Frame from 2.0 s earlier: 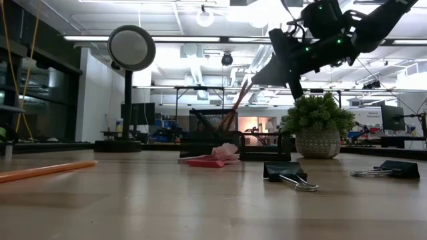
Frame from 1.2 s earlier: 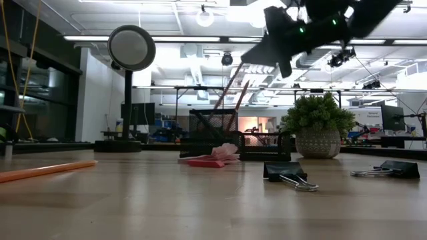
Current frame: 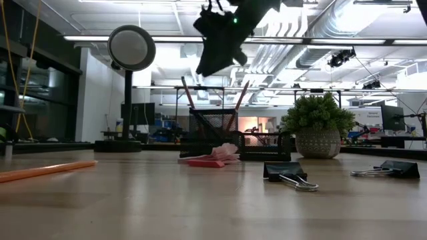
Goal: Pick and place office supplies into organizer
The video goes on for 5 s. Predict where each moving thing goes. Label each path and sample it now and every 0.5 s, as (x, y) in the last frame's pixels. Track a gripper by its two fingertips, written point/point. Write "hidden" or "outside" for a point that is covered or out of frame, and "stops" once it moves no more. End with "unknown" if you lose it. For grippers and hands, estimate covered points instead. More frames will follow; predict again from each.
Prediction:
robot's left gripper: outside outside (78, 28)/(60, 27) (52, 74)/(31, 80) (54, 64)/(35, 74) (58, 80)/(42, 91) (64, 77)/(50, 89) (46, 115)/(28, 123) (54, 129)/(33, 135) (37, 125)/(13, 129) (32, 125)/(7, 130)
robot's right gripper: (196, 70)/(201, 72) (192, 34)/(195, 40) (219, 2)/(218, 9) (266, 33)/(264, 33) (292, 78)/(288, 75) (291, 78)/(288, 75) (303, 74)/(299, 70) (310, 69)/(306, 66) (320, 64)/(316, 62) stops

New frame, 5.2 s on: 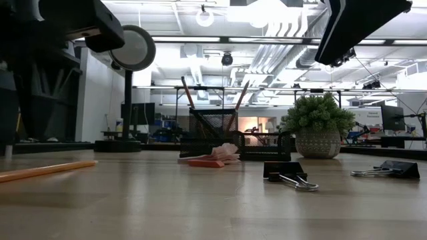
orange pencil: (41, 171) (41, 171) (42, 171) (43, 172) (50, 173) (79, 180) (107, 183) (117, 183) (115, 183) (114, 183) (112, 183)
robot's left gripper: (32, 125)/(7, 130) (32, 130)/(8, 134) (21, 157)/outside (19, 159)/outside (15, 160)/outside outside (59, 127)/(49, 129) (108, 118)/(69, 135) (145, 143)/(109, 152) (148, 160)/(112, 168) (110, 174)/(107, 175)
robot's right gripper: (321, 63)/(317, 61) (320, 63)/(316, 61) (319, 62)/(316, 60) (319, 62)/(315, 60) (320, 62)/(315, 60) (319, 62)/(315, 60) (319, 62)/(315, 60) (325, 63)/(320, 61) (338, 63)/(331, 62) stops

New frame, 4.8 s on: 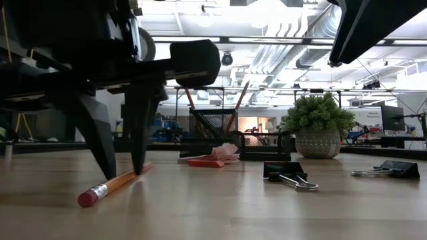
orange pencil: (115, 183) (107, 183) (91, 117) (134, 17) hidden hidden (199, 1) (202, 15) (207, 32) (220, 56) (223, 84)
robot's left gripper: (131, 169)/(110, 173) (104, 173)/(103, 173) (99, 109)/(99, 109) (130, 8)/(130, 8) outside outside outside outside (208, 12)/(208, 12) (221, 46)/(221, 46) (224, 73)/(224, 73)
robot's right gripper: (340, 62)/(332, 61) (342, 61)/(333, 61) (351, 54)/(341, 54) (338, 49)/(331, 48) (309, 38)/(307, 34) (296, 27)/(297, 24) (294, 27)/(296, 24) (291, 23)/(293, 20) (294, 92)/(298, 86) (291, 98)/(295, 92) (290, 99)/(295, 92)

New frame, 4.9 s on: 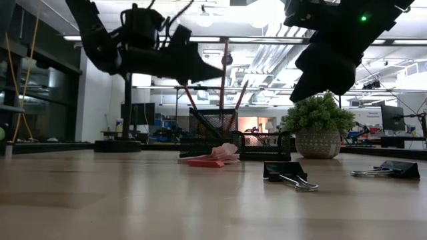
orange pencil: (223, 80) (221, 100) (221, 101) (223, 101) (225, 102) (228, 104) stops
robot's left gripper: (225, 66)/(225, 66) (221, 91)/(221, 91) (222, 93)/(222, 93) (225, 89)/(225, 89) (225, 89)/(225, 89) (225, 88)/(226, 87) (231, 56)/(230, 50) (227, 19)/(220, 14) (165, 29)/(137, 29) (55, 67)/(3, 71) (46, 97)/outside
robot's right gripper: (291, 99)/(295, 92) (290, 99)/(294, 92) (291, 99)/(295, 93) (291, 99)/(295, 93) (291, 99)/(295, 93) (291, 99)/(295, 93) (290, 99)/(294, 93) (297, 99)/(300, 93) (338, 103)/(334, 100) (368, 126)/(356, 126) (363, 131)/(351, 131)

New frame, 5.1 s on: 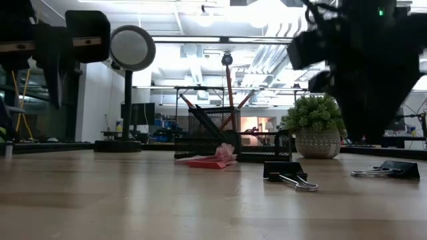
black binder clip: (388, 169) (380, 171) (381, 171) (381, 171) (382, 171) (380, 171) (353, 143) (262, 74) (225, 82) (205, 111) (205, 125)
robot's left gripper: (52, 96)/(7, 105) (58, 97)/(16, 106) stops
robot's right gripper: (369, 144)/(354, 143) (374, 173)/(357, 169) (377, 173)/(359, 169) (363, 159)/(350, 157) (368, 180)/(356, 177) (366, 180)/(365, 179) (350, 155)/(350, 155) (254, 78)/(254, 78) (196, 50)/(196, 50) (193, 96)/(193, 96) (193, 112)/(193, 112)

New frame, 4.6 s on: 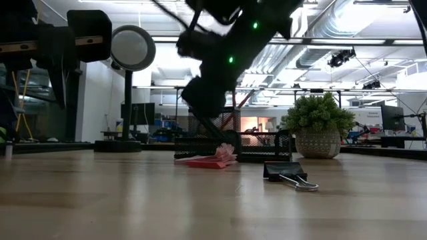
black binder clip: (202, 117) (205, 127) (209, 137) hidden hidden hidden hidden hidden hidden hidden hidden
robot's right gripper: (194, 104)/(194, 104) (193, 113)/(193, 113) (197, 120)/(198, 116) (191, 104)/(193, 98) (234, 67)/(237, 70) (285, 86)/(287, 89) (297, 88)/(313, 93) (319, 140)/(335, 139) (290, 140)/(307, 140) (293, 165)/(309, 164) (297, 178)/(315, 175)

